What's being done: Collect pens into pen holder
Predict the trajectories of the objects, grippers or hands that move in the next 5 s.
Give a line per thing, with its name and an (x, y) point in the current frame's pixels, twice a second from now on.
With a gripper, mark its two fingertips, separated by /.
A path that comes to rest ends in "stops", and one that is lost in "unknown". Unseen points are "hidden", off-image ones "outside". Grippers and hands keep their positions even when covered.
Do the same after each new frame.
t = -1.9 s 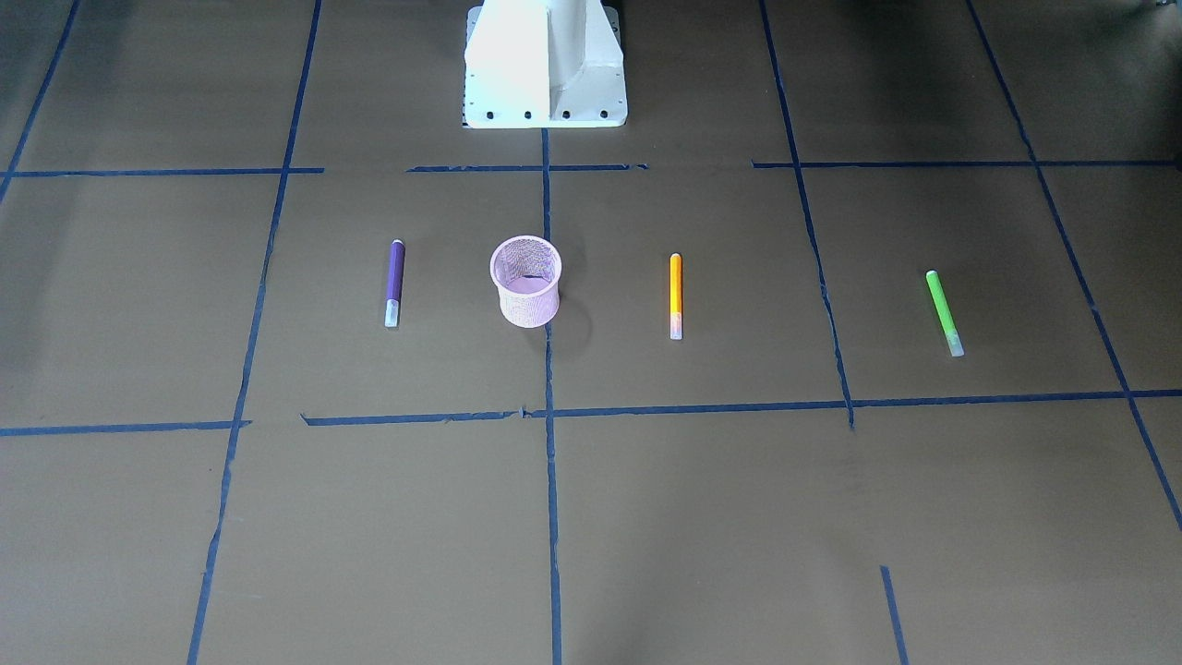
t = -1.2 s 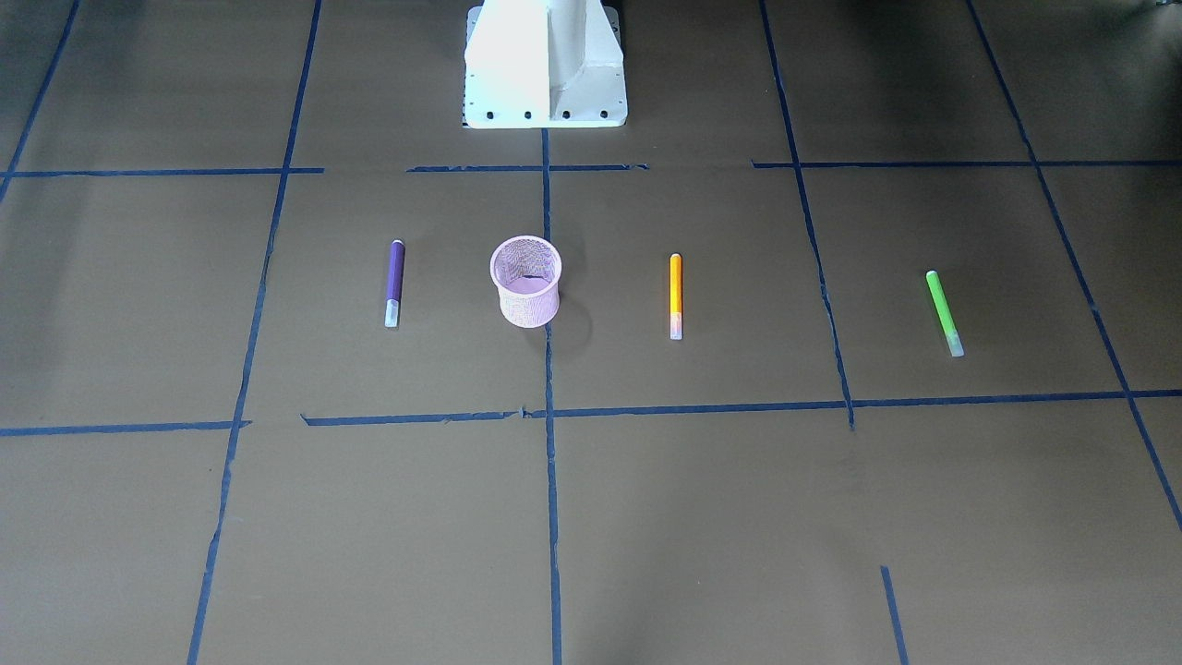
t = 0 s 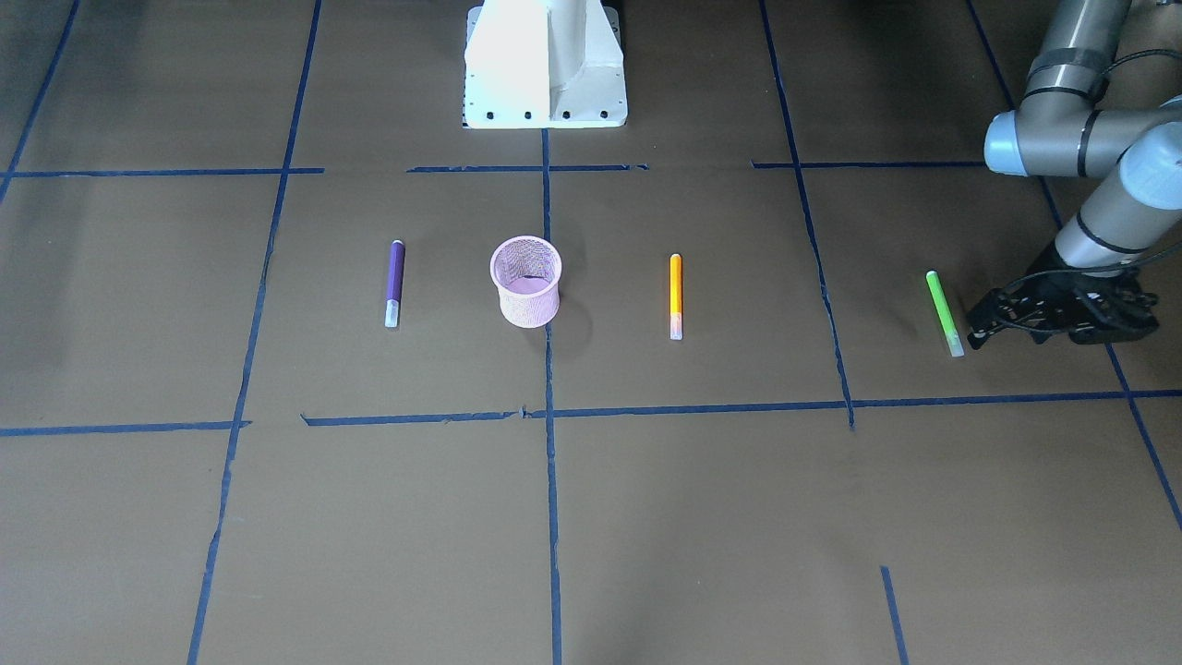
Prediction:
green pen: (944, 312) (944, 312) (944, 312) (944, 312) (890, 300) (831, 288) (773, 275) (657, 259) (546, 248) (533, 271) (531, 279)
robot's left gripper: (1015, 345)/(956, 348) (986, 341)/(931, 343) (983, 340)/(930, 342) (963, 343)/(939, 344) (956, 343)/(945, 344) (910, 335)/(898, 333) (804, 311)/(791, 305) (639, 275)/(626, 268) (551, 270)/(538, 264) (541, 300)/(528, 296) (536, 306)/(520, 302)

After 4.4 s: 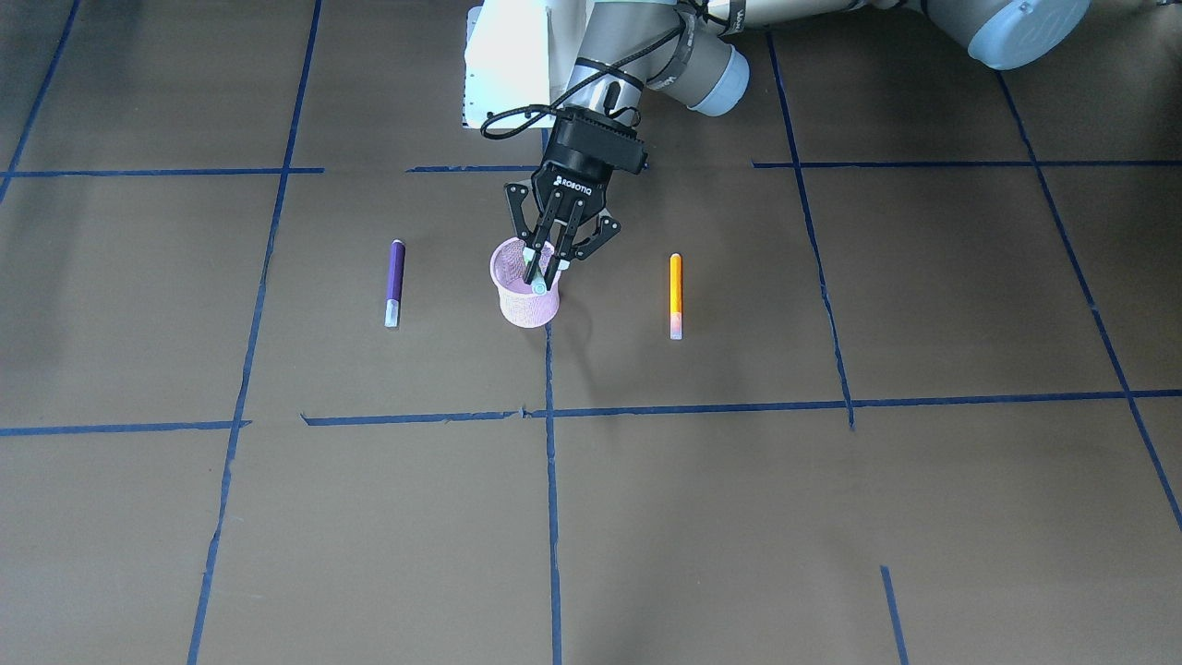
robot's left gripper: (541, 298)/(527, 294) (537, 307)/(522, 303) (543, 289)/(490, 272) (566, 248)/(496, 227) (677, 248)/(608, 237) (789, 259)/(717, 241) (802, 257)/(729, 237) stops

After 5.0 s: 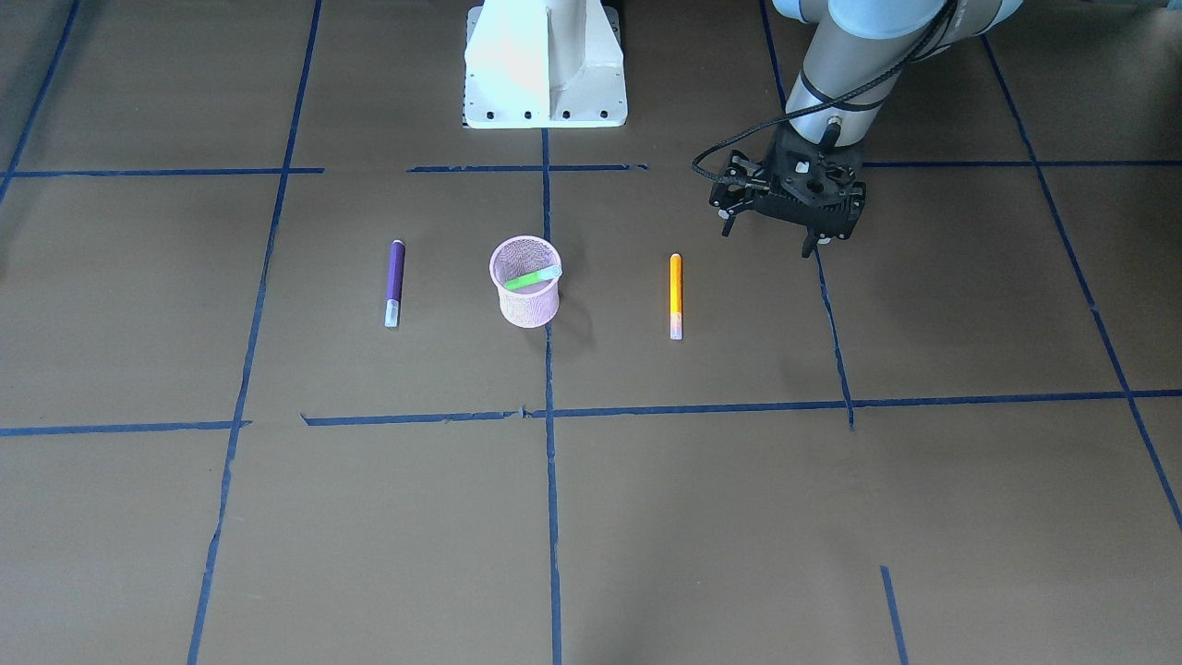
yellow pen: hidden hidden hidden hidden hidden (258, 303) (357, 289) (455, 275) (539, 264) (536, 274) (534, 283)
robot's right gripper: outside outside outside outside (83, 313)/(68, 326) (283, 307)/(269, 318) (473, 282)/(459, 290) (538, 259)/(526, 266) (545, 260)/(534, 266) (540, 272)/(528, 279) (564, 252)/(516, 276)

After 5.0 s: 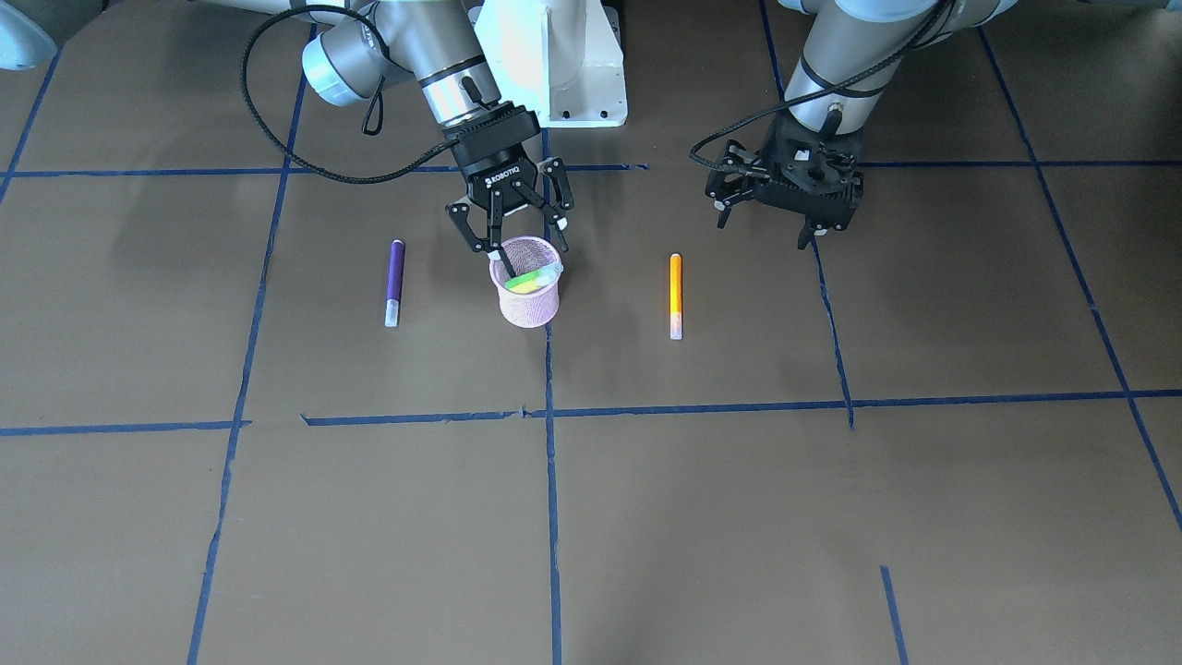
orange pen: (676, 296) (676, 296) (676, 296) (676, 296) (676, 296) (676, 296) (676, 296) (676, 296) (670, 296) (662, 297) (650, 296)
robot's left gripper: (796, 247)/(722, 227) (793, 252)/(720, 236) (785, 277)/(714, 269) (748, 308)/(685, 304) (721, 310)/(661, 308) (706, 311)/(656, 311) (697, 310)/(658, 310) (685, 312)/(668, 312) (686, 312)/(669, 312) (672, 311)/(659, 311) (652, 312)/(640, 311)
robot's right gripper: (562, 256)/(518, 277) (558, 250)/(491, 283) (451, 274)/(376, 297) (343, 280)/(263, 294) (299, 267)/(220, 280) stops

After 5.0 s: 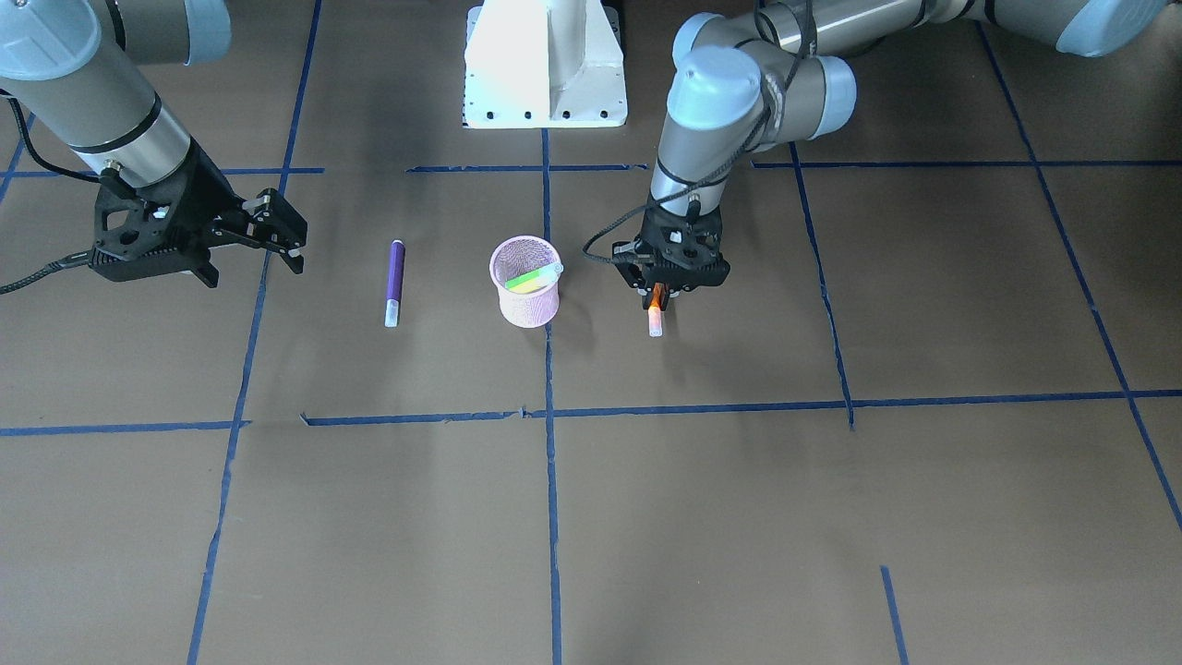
orange pen: (656, 297) (595, 281) (535, 265) (526, 269) (520, 275) stops
robot's left gripper: (655, 312)/(643, 311) (599, 304)/(586, 301) (537, 285)/(523, 282) (517, 282)/(504, 280) (523, 282)/(495, 277) (544, 274)/(476, 261) (591, 282)/(520, 268) (683, 291)/(611, 276) (772, 298)/(703, 277) (783, 297)/(714, 275) (782, 294)/(712, 271)
robot's right gripper: (297, 269)/(219, 282) (300, 269)/(221, 283) (302, 268)/(223, 282) (302, 268)/(223, 282) (302, 266)/(224, 280) (308, 265)/(229, 279) (330, 264)/(254, 278) (364, 257)/(292, 266) (409, 254)/(342, 254) (412, 271)/(354, 270) (413, 290)/(374, 289)

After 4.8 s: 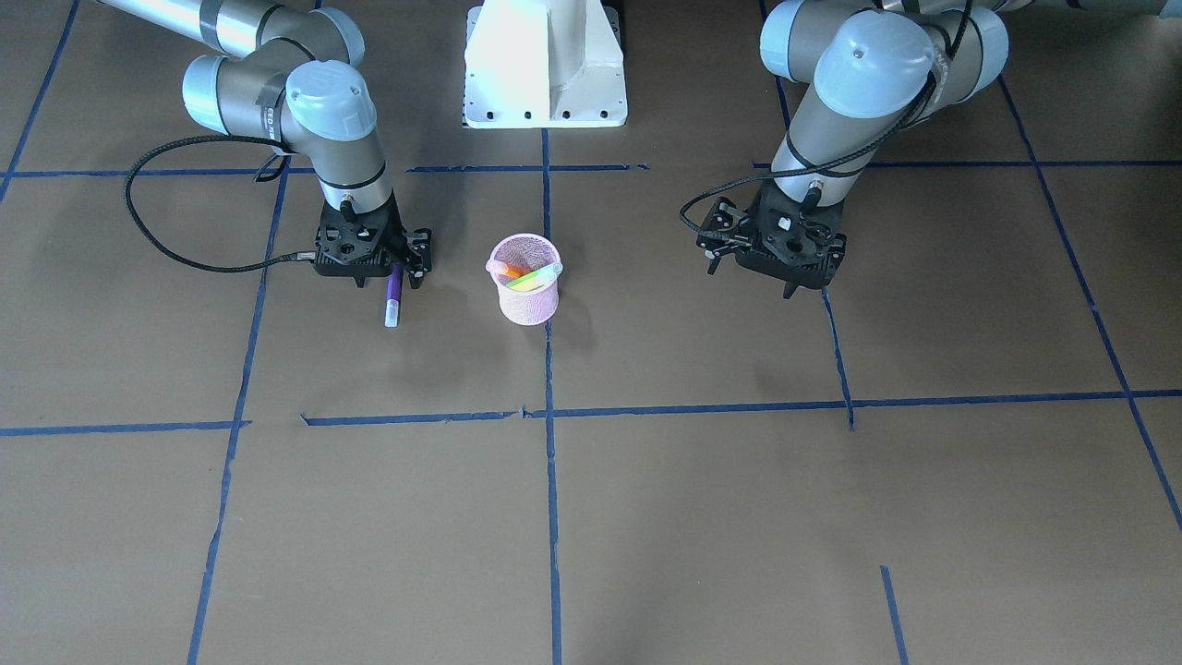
purple pen: (393, 283) (393, 283) (394, 282) (394, 278) (395, 275) (404, 267) (424, 258) (457, 255) (490, 252) (505, 258) (515, 267)
robot's right gripper: (413, 286)/(364, 285) (416, 289)/(379, 289) (404, 288)/(393, 288) (401, 288)/(391, 288) (405, 277)/(395, 277) (399, 269)/(387, 270) (441, 250)/(429, 252) (493, 244)/(480, 246) (505, 252)/(493, 253) (510, 257)/(497, 258) (538, 242)/(476, 247)

